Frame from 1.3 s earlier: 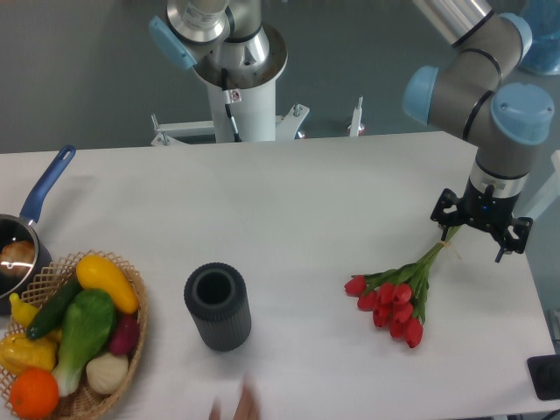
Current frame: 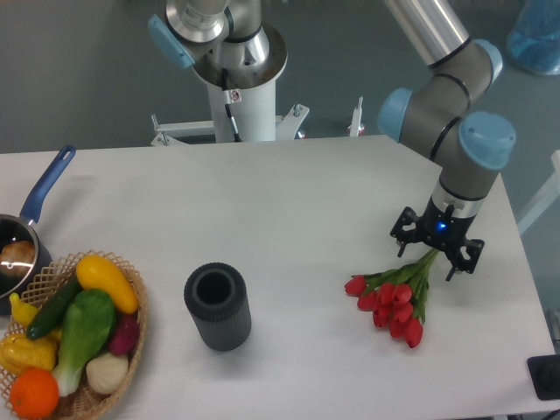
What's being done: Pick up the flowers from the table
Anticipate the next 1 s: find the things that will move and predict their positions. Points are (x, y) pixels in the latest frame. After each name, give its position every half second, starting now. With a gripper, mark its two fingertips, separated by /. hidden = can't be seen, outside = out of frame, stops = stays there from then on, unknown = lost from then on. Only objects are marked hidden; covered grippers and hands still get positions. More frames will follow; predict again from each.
bunch of red tulips: (398, 294) (397, 294) (414, 292)
black robot gripper: (400, 255)/(448, 280) (401, 263)/(431, 279) (424, 260)/(441, 268)

